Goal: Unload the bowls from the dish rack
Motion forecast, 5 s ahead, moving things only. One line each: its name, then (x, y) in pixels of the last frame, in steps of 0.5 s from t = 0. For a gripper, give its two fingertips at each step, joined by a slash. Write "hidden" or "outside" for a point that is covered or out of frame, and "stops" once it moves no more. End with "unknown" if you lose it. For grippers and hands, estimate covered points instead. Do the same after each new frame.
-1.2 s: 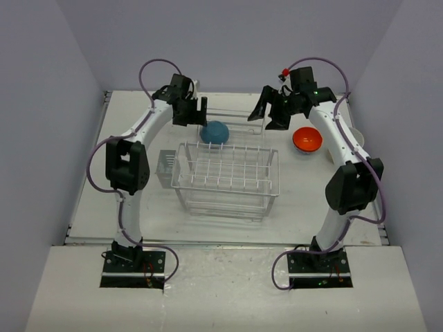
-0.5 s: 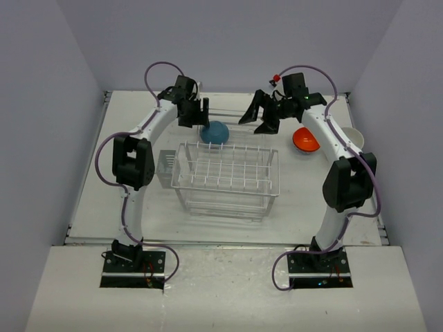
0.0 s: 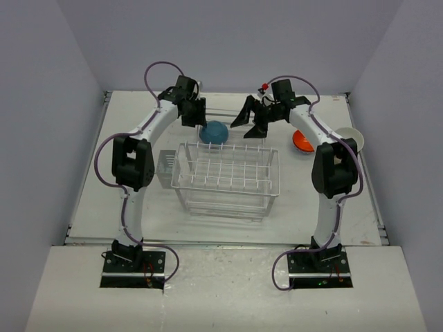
blue bowl: (215, 133) (215, 133) (215, 133) (214, 133) (214, 133) (213, 133) (211, 132) (210, 130) (211, 129) (215, 131) (228, 124)
robot's right gripper: (231, 127)/(243, 137) (221, 128)/(233, 139) (218, 132)/(231, 142) (217, 131)/(231, 141) (217, 130)/(230, 139) (215, 127)/(228, 137) (212, 127)/(225, 136) (210, 125)/(219, 134) (208, 127)/(211, 131) (209, 126)/(209, 127) (213, 133)/(213, 134)

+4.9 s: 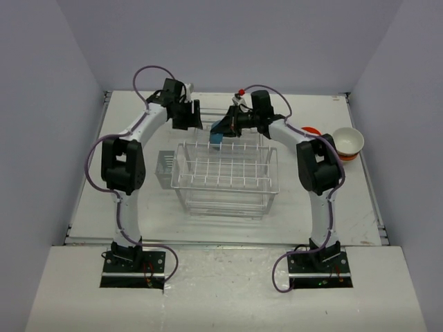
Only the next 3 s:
blue bowl: (217, 134) (258, 97) (302, 109) (311, 130) (309, 137) stops
robot's left gripper: (188, 128)/(202, 127) (181, 102)/(197, 101) (167, 101)/(180, 99) (163, 107)/(178, 105) (162, 107)/(179, 105) (161, 108)/(180, 106) (158, 109)/(178, 106)
robot's right gripper: (212, 133)/(212, 134) (231, 96)/(232, 97) (291, 115)/(293, 116) (299, 131)/(301, 131) (296, 138)/(298, 139) (292, 140)/(299, 141) (285, 132)/(308, 135)

